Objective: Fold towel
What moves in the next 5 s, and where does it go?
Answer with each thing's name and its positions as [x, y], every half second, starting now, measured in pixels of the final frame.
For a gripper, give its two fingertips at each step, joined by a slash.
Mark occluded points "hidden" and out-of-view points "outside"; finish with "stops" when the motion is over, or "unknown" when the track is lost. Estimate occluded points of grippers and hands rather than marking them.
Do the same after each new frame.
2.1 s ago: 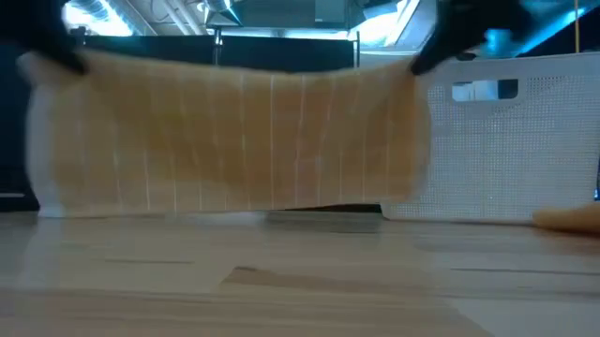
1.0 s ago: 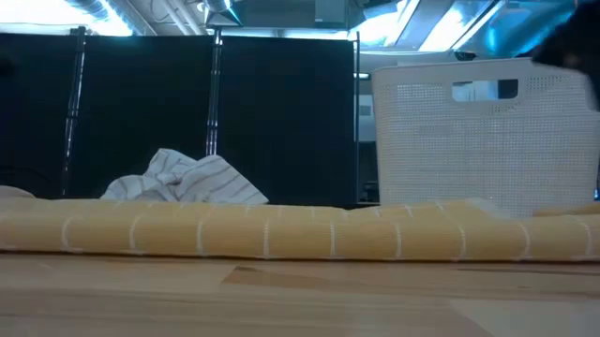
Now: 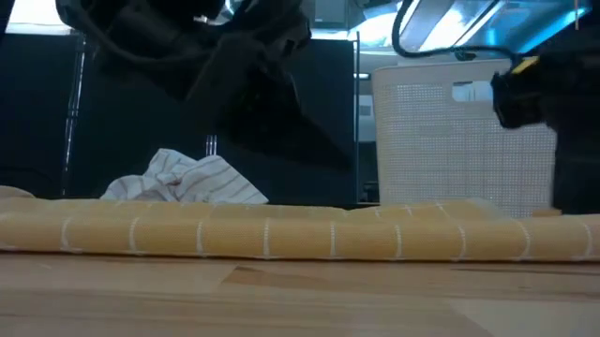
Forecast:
yellow checked towel: [295, 230] [296, 230] [302, 230] [292, 216] [270, 199] [243, 180] [224, 182] [193, 179] [182, 180] [161, 184] [139, 191]
left gripper: [352, 164]/[347, 169] [337, 219]/[331, 220] [342, 220]/[337, 221] [296, 192]/[290, 195] [271, 181]/[264, 185] [278, 193]/[271, 198] [124, 216]/[116, 218] [117, 222]/[109, 223] outside outside outside
right gripper: [558, 213]/[595, 220] [516, 214]/[549, 223] [482, 217]/[489, 221] [432, 161]/[440, 166] [397, 92]/[404, 98] [359, 11]/[366, 18] [338, 19]/[343, 28] [230, 38]/[234, 48] [200, 52]/[204, 61] [141, 60]/[144, 70] [55, 96]/[59, 110]

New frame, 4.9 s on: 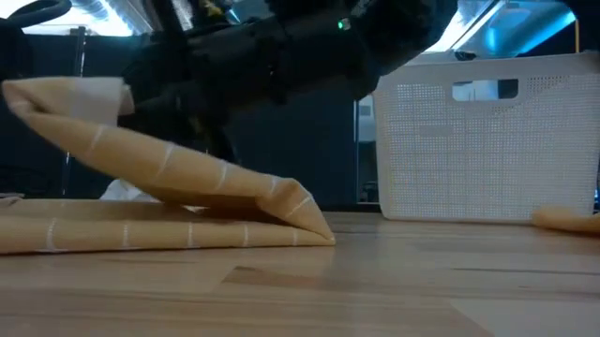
yellow checked towel: [141, 189] [131, 197] [130, 219] [128, 218] [145, 216] [191, 213] [248, 209] [279, 207] [288, 207] stops
left gripper: outside outside outside [5, 192]/[0, 211] [64, 192]/[42, 210] [172, 192]/[157, 208] [249, 198]/[238, 207] [281, 203]/[272, 207] [294, 206]/[285, 210] [305, 198]/[294, 202] [281, 152]/[262, 157]
right gripper: [58, 92]/[62, 105] [42, 114]/[47, 131] [84, 127]/[116, 166] [187, 204]/[203, 219] [301, 209]/[308, 215] [387, 158]/[395, 167] [413, 138]/[422, 148] [410, 140]/[418, 150] [407, 145]/[416, 155] [404, 148]/[413, 159] [401, 145]/[410, 156]

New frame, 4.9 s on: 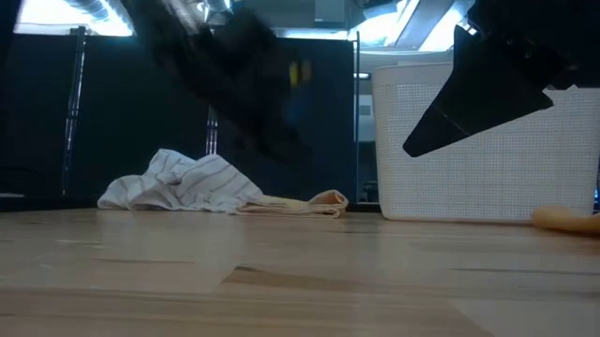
white striped towel: [183, 183] [183, 183] [183, 185] [184, 167] [185, 148] [177, 137] [163, 132] [148, 127] [172, 123] [245, 134] [275, 146]
left gripper: [309, 157]/[291, 163] [169, 129]/[148, 131] [169, 176]/[150, 184] [180, 103]/[167, 109] [192, 29]/[184, 34] outside outside outside outside outside [208, 0]/[202, 0]
right gripper: [402, 146]/[412, 157] [396, 140]/[405, 151] [391, 137]/[400, 147] outside outside outside outside [246, 103]/[251, 110] [282, 36]/[288, 42] [348, 10]/[354, 12] [380, 51]/[386, 54]

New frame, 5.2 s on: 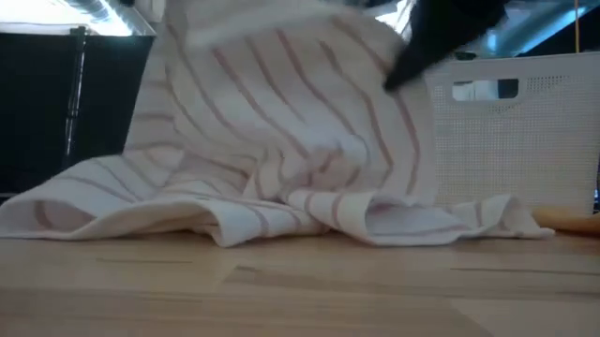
white striped towel: [277, 152] [266, 172] [264, 170] [262, 165] [263, 165] [264, 167] [265, 168] [266, 165] stops
left gripper: [208, 0]/[202, 0] [244, 32]/[239, 37] [261, 22]/[256, 27] [268, 0]/[263, 4] [267, 1]/[262, 6] [266, 3]/[262, 8] [265, 5]/[262, 11] [264, 9]/[261, 15] stops
right gripper: [383, 85]/[389, 91] [355, 66]/[363, 82] [272, 48]/[273, 76] [264, 81]/[260, 107] [257, 88]/[251, 112] [237, 84]/[230, 108] [217, 80]/[210, 103] [249, 49]/[239, 73] [286, 17]/[275, 44] [287, 8]/[278, 35] [264, 17]/[258, 32]

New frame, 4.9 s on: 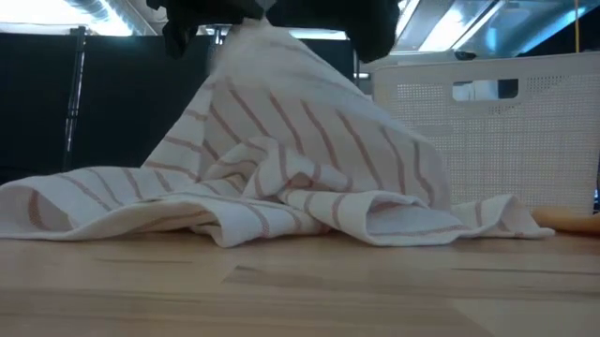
white striped towel: [269, 163] [267, 168] [265, 176] [263, 185] [261, 187] [258, 185] [258, 185] [258, 185] [264, 179] [271, 170] [291, 171]
left gripper: [264, 12]/[260, 19] [264, 11]/[261, 18] [273, 44]/[269, 50] [282, 77]/[277, 83] [262, 84]/[251, 91] [225, 73]/[202, 84] [80, 164]/[28, 171] [83, 200]/[21, 218] [121, 141]/[78, 157] [162, 60]/[146, 70] [190, 1]/[183, 6]
right gripper: [270, 5]/[265, 18] [240, 67]/[227, 88] [287, 83]/[278, 105] [335, 98]/[329, 122] [349, 119]/[347, 143] [340, 143]/[341, 168] [331, 143]/[332, 166] [331, 145]/[332, 169] [293, 122]/[291, 143] [245, 91]/[241, 110] [232, 102]/[230, 125]

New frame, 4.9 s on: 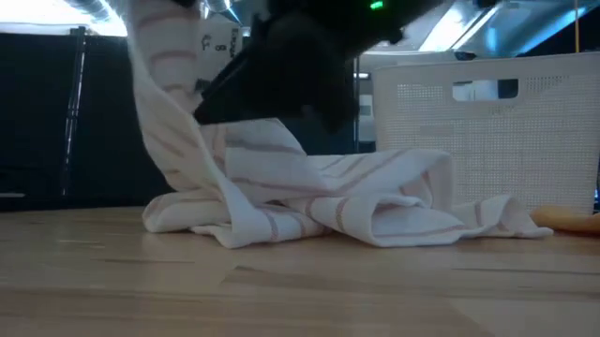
white striped towel: [291, 170] [291, 174] [291, 174] [288, 173] [285, 173] [282, 170] [279, 167] [290, 151] [300, 137] [300, 138] [311, 124]
left gripper: [194, 1]/[187, 7] [172, 0]/[165, 4] [173, 0]/[167, 2] [174, 0]/[168, 3] [175, 0]/[168, 3] [175, 0]/[168, 4] [173, 0]/[167, 4] [172, 0]/[166, 5] outside outside outside
right gripper: [201, 95]/[194, 118] [359, 134]/[376, 154] [252, 75]/[257, 95] [263, 118]/[267, 135] [273, 161]/[276, 175] [286, 163]/[290, 175] [299, 139]/[305, 147] [336, 75]/[343, 79] [380, 0]/[386, 0] outside outside

